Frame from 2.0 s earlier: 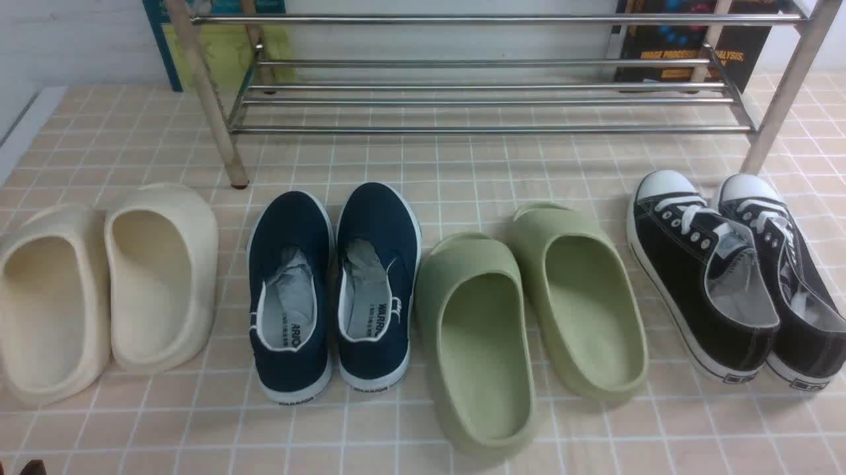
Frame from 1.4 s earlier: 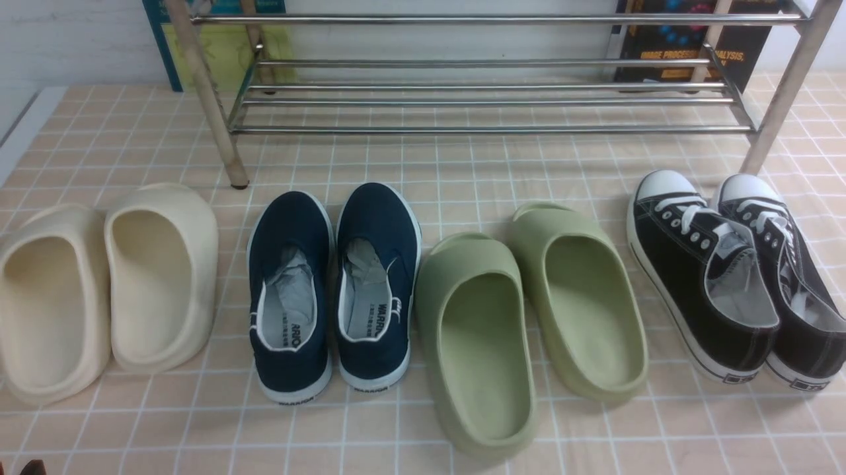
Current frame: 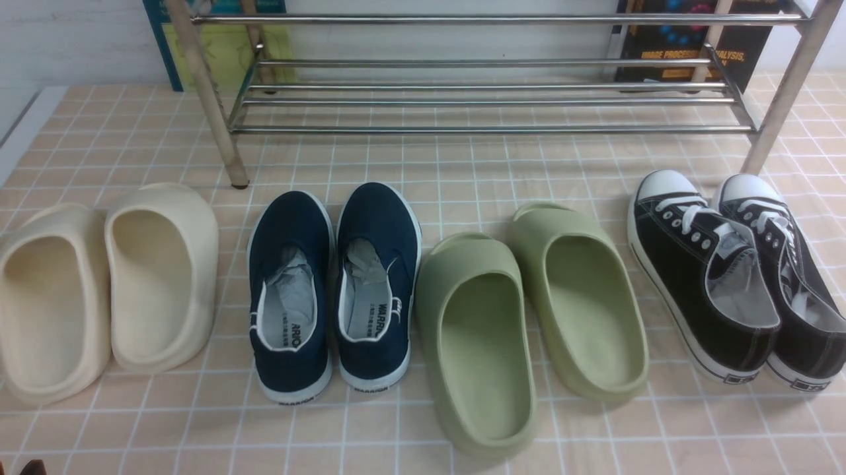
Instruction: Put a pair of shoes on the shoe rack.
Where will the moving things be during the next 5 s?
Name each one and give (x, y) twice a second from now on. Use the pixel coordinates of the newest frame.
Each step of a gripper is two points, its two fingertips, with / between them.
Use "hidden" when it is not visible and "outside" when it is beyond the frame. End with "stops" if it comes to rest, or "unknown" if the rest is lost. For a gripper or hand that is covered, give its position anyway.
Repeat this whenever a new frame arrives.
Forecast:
navy canvas shoe: (291, 294) (291, 294) (291, 294) (291, 294) (291, 294) (291, 294) (275, 282) (297, 145) (326, 73) (334, 100) (334, 100)
robot's left gripper: outside/(33, 466) (56, 463)/(72, 446) (33, 409)/(30, 387) outside (94, 286)/(123, 288) (245, 321)/(305, 315) (275, 317)/(280, 317) (281, 161)/(286, 160) (326, 91)/(333, 88) (299, 91)/(337, 85) (279, 151)/(281, 151)

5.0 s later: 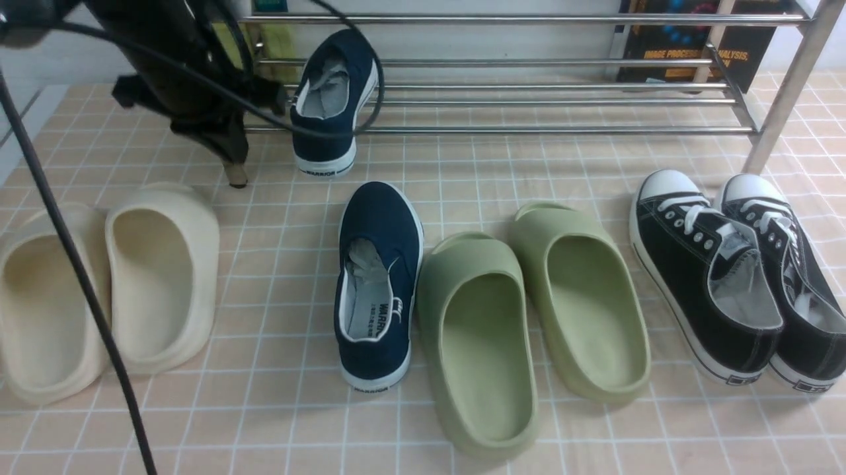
navy canvas shoe: (334, 100) (338, 91) (341, 73) stops
navy canvas shoe: (378, 285) (378, 285) (378, 285) (378, 285) (378, 285) (378, 285) (378, 285) (379, 264) (387, 171) (410, 116) (419, 84)
robot's left gripper: (279, 151)/(281, 151) (347, 140)/(348, 140) (348, 75)/(348, 75) outside (205, 272)/(207, 272) (274, 285)/(278, 286) (312, 305)/(367, 301) (350, 314)/(367, 312) (378, 166)/(382, 166) (421, 146)/(424, 145) (422, 83)/(425, 80)

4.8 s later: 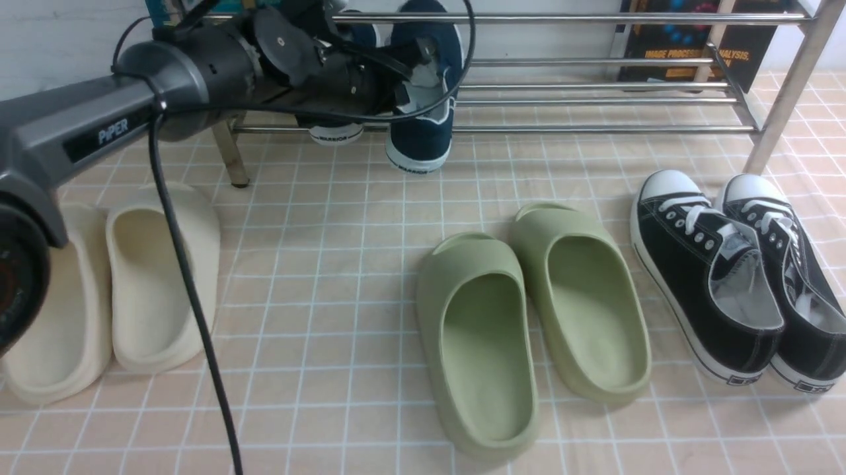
navy canvas shoe: (424, 83) (411, 84) (406, 84) stops
robot's left gripper: (431, 90)/(434, 88) (415, 77)/(434, 68) (391, 120)/(408, 120) (428, 139)/(428, 139) (412, 101)/(413, 101) outside outside outside outside outside/(0, 435) (9, 467)/(18, 467)

